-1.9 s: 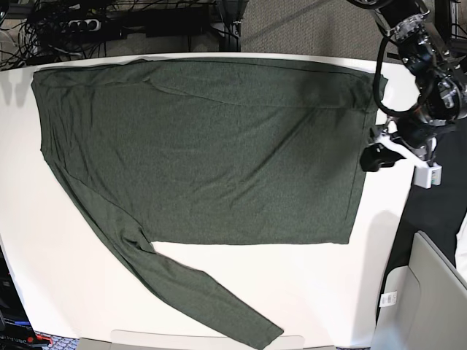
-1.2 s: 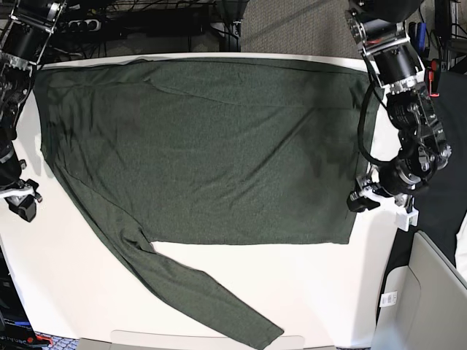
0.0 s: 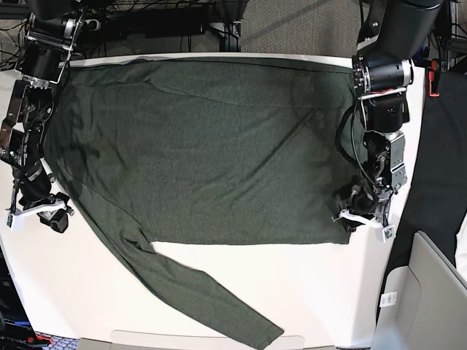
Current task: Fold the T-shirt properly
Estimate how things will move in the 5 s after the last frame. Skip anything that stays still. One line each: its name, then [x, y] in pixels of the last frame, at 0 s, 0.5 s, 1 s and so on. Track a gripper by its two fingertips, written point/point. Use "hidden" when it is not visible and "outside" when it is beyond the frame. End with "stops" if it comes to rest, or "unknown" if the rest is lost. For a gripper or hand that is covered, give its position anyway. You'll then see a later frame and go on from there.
dark green long-sleeved T-shirt: [203, 160] [203, 160] [203, 160] [203, 160] [202, 159] [202, 158] [202, 157] [202, 156] [203, 152] [203, 148] [203, 145]
robot's left gripper: [359, 222]/[346, 228] [360, 220]/[347, 225] [350, 221]/[338, 226] [330, 221]/[329, 221] [330, 211]/[329, 211] [342, 208]/[340, 208] [343, 208]/[342, 208] [343, 208]/[342, 208] [345, 211]/[344, 211] [358, 202]/[356, 202] [376, 182]/[375, 182]
robot's right gripper: [69, 227]/[59, 222] [70, 227]/[61, 222] [70, 229]/[60, 224] [70, 231]/[60, 226] [87, 245]/[76, 241] [86, 231]/[75, 228] [97, 215]/[85, 212] [96, 214]/[91, 213] [114, 214]/[113, 214] [85, 198]/[84, 198] [57, 180]/[56, 180]

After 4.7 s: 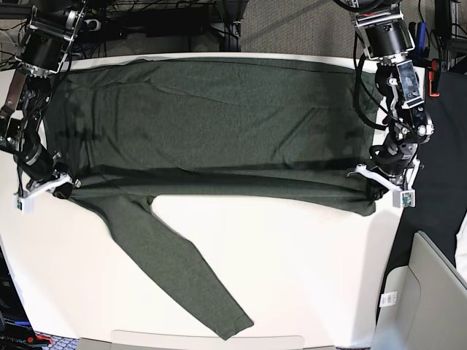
dark green long-sleeved T-shirt: [204, 147] [203, 143] [203, 141] [203, 141] [203, 141] [203, 141] [202, 141] [203, 138] [202, 133] stops
robot's left gripper: [370, 197]/[369, 197] [376, 175]/[374, 176] [371, 171]/[370, 171] [369, 170]/[368, 170] [369, 170]/[368, 170] [369, 171]/[368, 171] [370, 171]/[368, 171] [375, 173]/[373, 173] [374, 162]/[373, 162] [381, 149]/[380, 149] [387, 144]/[375, 145]
robot's right gripper: [72, 192]/[71, 191] [62, 172]/[61, 172] [71, 201]/[66, 200] [110, 204]/[87, 199] [124, 204]/[102, 198] [125, 197]/[123, 196] [106, 200]/[105, 200] [77, 179]/[76, 179] [58, 164]/[57, 164] [62, 167]/[61, 167] [66, 172]/[65, 172]

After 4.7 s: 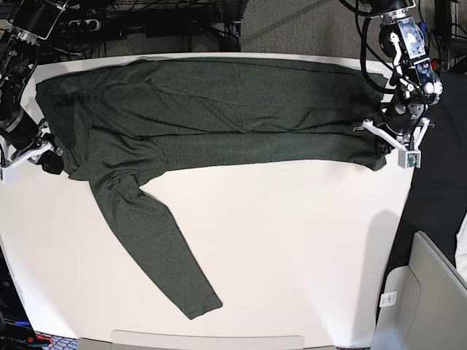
dark green long-sleeved T-shirt: [200, 131] [200, 131] [200, 131] [200, 131] [200, 131] [200, 130] [200, 129] [201, 126] [203, 123] stops
robot's left gripper: [380, 150]/[379, 150] [391, 144]/[377, 147] [392, 154]/[378, 156] [392, 153]/[378, 156] [392, 153]/[378, 156] [393, 154]/[378, 157] [391, 156]/[377, 159] [391, 156]/[377, 159] [391, 156]/[377, 159] [391, 156]/[377, 159] [387, 155]/[373, 158]
robot's right gripper: [64, 167]/[63, 166] [69, 179]/[68, 178] [101, 237]/[100, 237] [116, 236]/[102, 235] [122, 227]/[109, 226] [133, 218]/[131, 218] [126, 222]/[125, 222] [171, 186]/[170, 186] [258, 138]/[257, 139] [246, 119]/[236, 129] [187, 175]/[167, 185]

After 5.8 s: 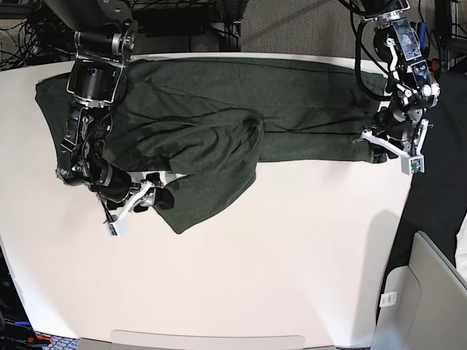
robot's left gripper: [387, 155]/[372, 158] [387, 155]/[373, 158] [387, 155]/[373, 158] [389, 158]/[375, 161] [407, 154]/[394, 158] [413, 149]/[400, 153] [414, 150]/[400, 154] [407, 130]/[389, 135] [402, 132]/[384, 137] [393, 122]/[376, 127] [385, 115]/[368, 121]
robot's right gripper: [173, 199]/[151, 202] [182, 196]/[163, 197] [195, 185]/[194, 185] [254, 171]/[253, 172] [311, 129]/[311, 130] [341, 132]/[340, 133] [362, 109]/[358, 138] [268, 149]/[258, 170] [214, 140]/[203, 160] [203, 140]/[191, 160] [204, 140]/[192, 160]

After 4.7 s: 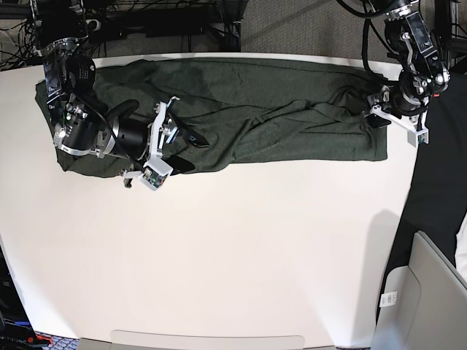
dark green long-sleeved T-shirt: [207, 114] [207, 114] [205, 114] [201, 115] [184, 115] [166, 115] [160, 115] stops
robot's left gripper: [388, 116]/[371, 122] [377, 114]/[361, 120] [356, 116]/[344, 120] [348, 122]/[346, 122] [306, 138]/[304, 138] [243, 135]/[241, 135] [213, 127]/[210, 127] [207, 131]/[196, 127] [294, 136]/[283, 135] [281, 122]/[270, 121] [266, 126]/[254, 125]
robot's right gripper: [204, 140]/[192, 160] [205, 140]/[193, 160] [205, 140]/[193, 160] [181, 145]/[168, 163] [123, 144]/[109, 158] [99, 143]/[83, 153] [99, 143]/[84, 153] [107, 142]/[91, 151] [107, 139]/[92, 148] stops

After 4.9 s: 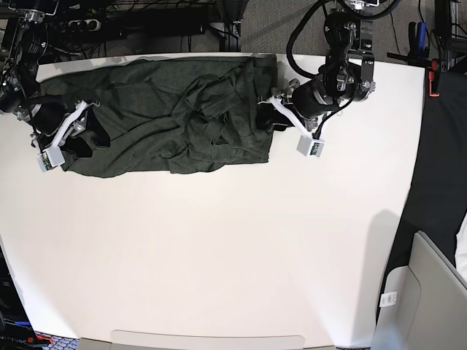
robot's left gripper: [270, 126]/[259, 124] [258, 131]/[246, 129] [239, 120]/[228, 118] [244, 129]/[233, 127] [251, 127]/[236, 125] [243, 132]/[241, 132] [190, 109]/[188, 108] [183, 106]/[173, 99] [263, 139]/[247, 134] [287, 126]/[269, 123] [277, 122]/[259, 119]
robot's right gripper: [109, 139]/[94, 148] [109, 141]/[94, 150] [109, 141]/[93, 149] [108, 140]/[93, 149] [108, 141]/[93, 150] [108, 141]/[93, 150] [108, 143]/[93, 152] [108, 143]/[93, 152] [108, 142]/[93, 151] [58, 141]/[42, 145] [37, 139]/[21, 143]

